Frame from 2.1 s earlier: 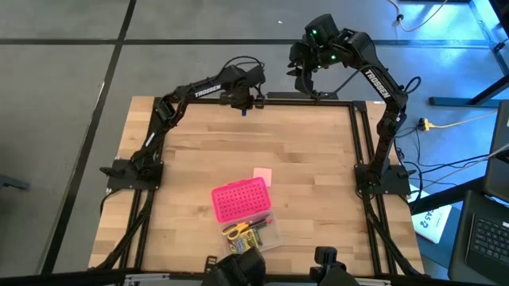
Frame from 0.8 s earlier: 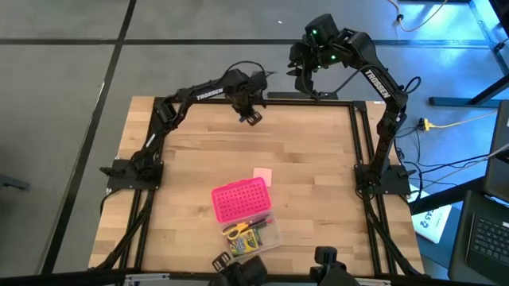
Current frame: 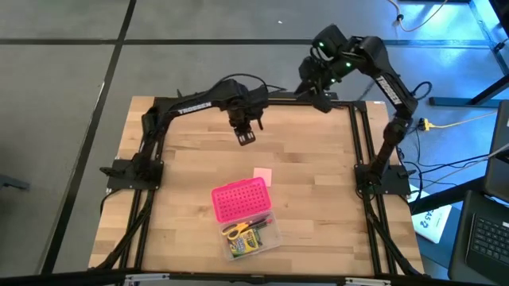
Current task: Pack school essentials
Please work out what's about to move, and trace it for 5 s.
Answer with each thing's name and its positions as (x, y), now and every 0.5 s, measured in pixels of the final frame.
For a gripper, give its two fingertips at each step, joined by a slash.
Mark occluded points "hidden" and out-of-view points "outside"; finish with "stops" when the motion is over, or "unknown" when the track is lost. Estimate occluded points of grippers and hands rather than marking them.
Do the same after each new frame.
robot's left gripper: (242, 130)/(243, 133) (237, 146)/(238, 149) (237, 168)/(238, 172) (248, 194)/(250, 198) (256, 206)/(257, 210) (259, 221)/(260, 225) (264, 222)/(265, 226) (261, 223)/(261, 226) (263, 220)/(264, 224) (262, 218)/(263, 224) (257, 204)/(260, 212)
robot's right gripper: (296, 101)/(295, 95) (298, 119)/(296, 112) (303, 120)/(300, 113) stops

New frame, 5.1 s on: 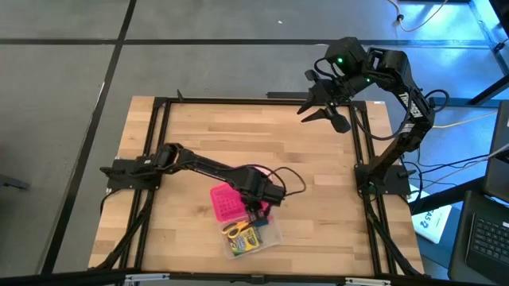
clear pencil box with pink lid: (245, 216) (245, 216) (242, 208) (238, 194) (234, 180) (232, 174) stops
small blue sharpener: (261, 222) (261, 222) (257, 215) (252, 203) (246, 191) (243, 186) stops
pink sticky note pad: (262, 177) (262, 177) (263, 174) (263, 170) (264, 165) stops
yellow-handled scissors: (240, 227) (240, 227) (237, 218) (232, 203) (226, 189) (224, 182) stops
yellow crayon box: (243, 241) (243, 241) (239, 232) (231, 216) (224, 201) (221, 194) stops
robot's left gripper: (251, 200)/(253, 207) (225, 195)/(227, 200) (222, 185)/(224, 189) (222, 171)/(223, 175) (222, 152)/(223, 156) (218, 143)/(220, 148) (219, 155)/(222, 160) (216, 164)/(220, 168) (216, 159)/(219, 164) (216, 164)/(219, 169) (220, 169)/(222, 174)
robot's right gripper: (302, 122)/(298, 114) (301, 122)/(298, 114) (301, 122)/(297, 114) (301, 122)/(297, 114) (301, 122)/(297, 114) (301, 122)/(297, 114) (299, 120)/(296, 112) (297, 127)/(294, 120) (297, 144)/(295, 137) (294, 146)/(292, 139) (293, 146)/(291, 139)

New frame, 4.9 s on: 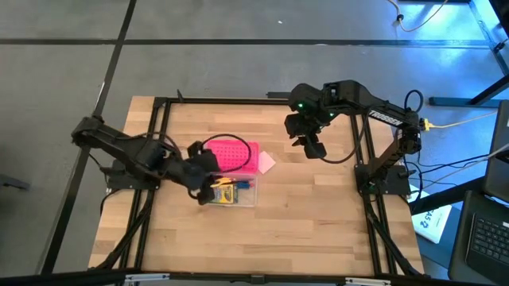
pink sticky note pad: (264, 163) (264, 163) (264, 163) (264, 163) (264, 163) (264, 163) (264, 163) (264, 163) (266, 163) (276, 163) (277, 163)
robot's left gripper: (220, 170)/(222, 176) (215, 163)/(217, 168) stops
robot's right gripper: (293, 146)/(291, 139) (293, 146)/(291, 139) (288, 145)/(288, 139) (276, 148)/(278, 143) (269, 159)/(272, 146) (265, 168)/(267, 151) (264, 170)/(265, 154) (263, 170)/(261, 154) (271, 174)/(269, 159) (273, 170)/(276, 154) (268, 167)/(279, 153)

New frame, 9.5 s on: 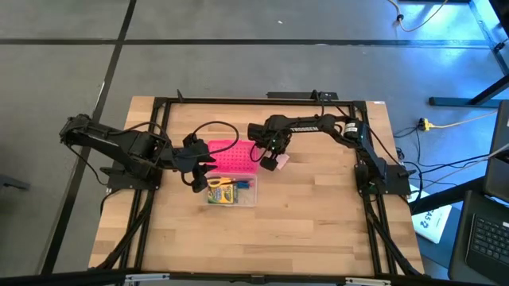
pink sticky note pad: (278, 159) hidden hidden hidden (243, 188) stops
robot's right gripper: (273, 165)/(281, 151) (278, 166)/(285, 151) (263, 173)/(268, 155) (241, 186)/(243, 167) (242, 197)/(242, 178) (245, 196)/(245, 178) (245, 196)/(245, 178) (243, 196)/(243, 178) stops

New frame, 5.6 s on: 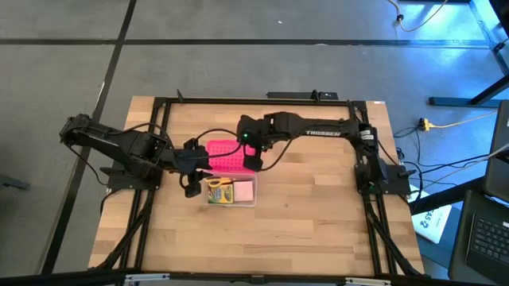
robot's left gripper: (212, 170)/(212, 175) (210, 162)/(210, 168) (211, 163)/(213, 168) (195, 182)/(199, 183) (199, 187)/(204, 188) (200, 187)/(204, 189) (200, 188)/(205, 190) (204, 191)/(208, 192) stops
robot's right gripper: (246, 160)/(252, 142) (251, 162)/(254, 142) (251, 162)/(253, 142) (258, 161)/(258, 142) (258, 160)/(258, 140) (257, 159)/(257, 140) (257, 159)/(257, 140) (257, 142)/(259, 126) (259, 138)/(263, 123) (260, 141)/(264, 126) (260, 143)/(262, 128)

